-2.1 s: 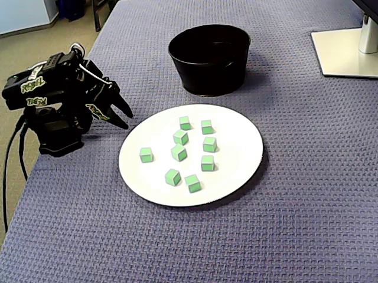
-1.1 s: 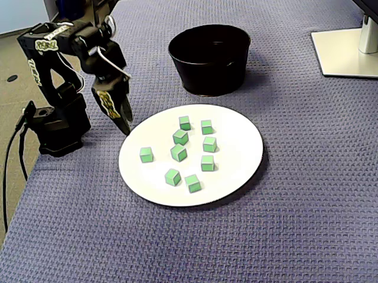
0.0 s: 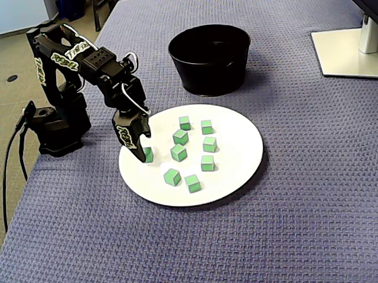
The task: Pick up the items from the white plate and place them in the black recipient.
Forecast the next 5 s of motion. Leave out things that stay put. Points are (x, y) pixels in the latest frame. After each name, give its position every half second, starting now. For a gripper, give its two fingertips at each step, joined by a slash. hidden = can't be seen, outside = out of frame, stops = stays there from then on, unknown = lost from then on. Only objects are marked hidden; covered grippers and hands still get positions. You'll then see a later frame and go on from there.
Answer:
green cube: (146, 155) (147, 155) (147, 133) (148, 23) (193, 39) hidden hidden hidden hidden hidden hidden
gripper: (147, 164)/(156, 150) (148, 166)/(151, 161) (151, 163)/(152, 162) (151, 41)/(152, 39) (195, 28)/(197, 26) (202, 61)/(206, 57) (199, 54)/(217, 38) (151, 79)/(189, 67) (166, 123)/(200, 120) (171, 125)/(192, 123) (176, 128)/(178, 128)

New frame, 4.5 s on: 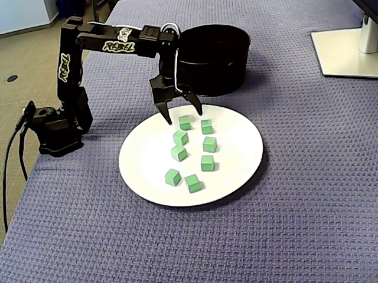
green cube: (185, 123) (182, 124) (162, 39) (195, 29) (211, 50) hidden hidden hidden hidden hidden hidden
green cube: (181, 137) (181, 137) (181, 137) (181, 137) (181, 137) (181, 137) (181, 137) (181, 137) (181, 137) (182, 137) (167, 93)
gripper: (171, 125)/(192, 123) (176, 128)/(178, 128) (158, 63)/(160, 62) (196, 24)/(197, 22) (211, 55)/(212, 52) (184, 35)/(189, 19) (169, 112)/(189, 94) (171, 145)/(193, 129) (177, 147)/(197, 133) (181, 148)/(188, 142) (166, 109)/(168, 108)

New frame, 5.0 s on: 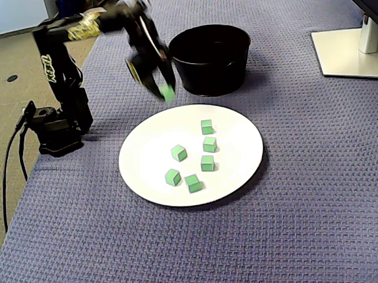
green cube: (167, 93) (185, 79) (202, 65) (215, 59) (219, 61) stops
gripper: (166, 109)/(168, 108) outside (203, 51)/(205, 50) (203, 24)/(220, 4) (202, 100)/(231, 96) (199, 120)/(234, 121) (197, 118)/(233, 117) (186, 112)/(224, 111) (174, 122)/(211, 127) (181, 131)/(202, 133) (189, 133)/(198, 133)

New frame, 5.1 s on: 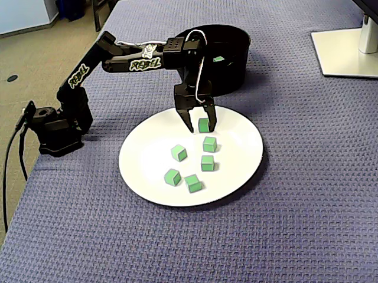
green cube: (204, 125) (200, 121) (201, 73) (202, 24) (204, 46) (198, 64) (197, 67) stops
green cube: (179, 153) (179, 153) (179, 153) (179, 153) (179, 153) (179, 153) (179, 153) (179, 153) (179, 153) (175, 137) (171, 66)
gripper: (189, 132)/(198, 133) (191, 128)/(193, 128) (187, 52)/(189, 51) (204, 9)/(205, 7) (206, 37)/(219, 16) (149, 84)/(188, 60) (147, 149)/(183, 129) (167, 155)/(198, 137) (172, 164)/(193, 152) (176, 164)/(178, 163) (162, 57)/(163, 56)

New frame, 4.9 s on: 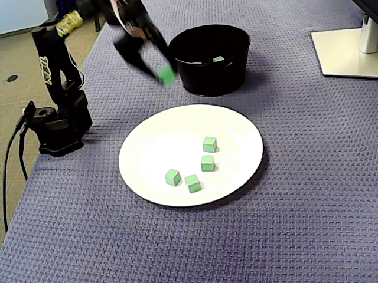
green cube: (166, 75) (193, 27) hidden hidden hidden hidden hidden hidden hidden hidden hidden
green cube: (210, 144) (210, 144) (210, 144) (210, 144) (210, 144) (210, 144) (206, 137) hidden (205, 27) (208, 52) hidden
gripper: (162, 91)/(165, 90) (192, 8)/(194, 6) (196, 49)/(210, 34) (176, 67)/(217, 48) (179, 137)/(215, 151) (190, 146)/(221, 155) (197, 147)/(199, 147) (189, 48)/(191, 46) (202, 14)/(202, 13) (214, 48)/(214, 47) (176, 19)/(182, 3)

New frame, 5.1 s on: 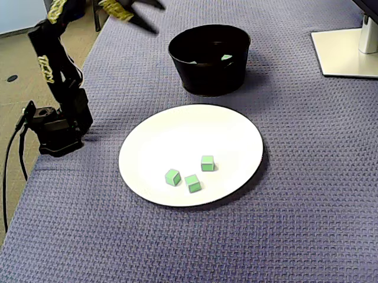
green cube: (172, 177) (172, 177) (172, 177) (172, 177) (169, 178) (164, 179) (164, 179) (164, 169) (164, 152) (177, 8) (203, 40)
gripper: (159, 33)/(171, 16) (122, 155)/(159, 133) (153, 183)/(187, 158) (164, 196)/(192, 171) (173, 196)/(179, 190) (169, 196)/(182, 184) (160, 191)/(180, 173) (165, 192)/(171, 186) (158, 185)/(160, 183) (178, 21)/(179, 19) (206, 47)/(207, 46)

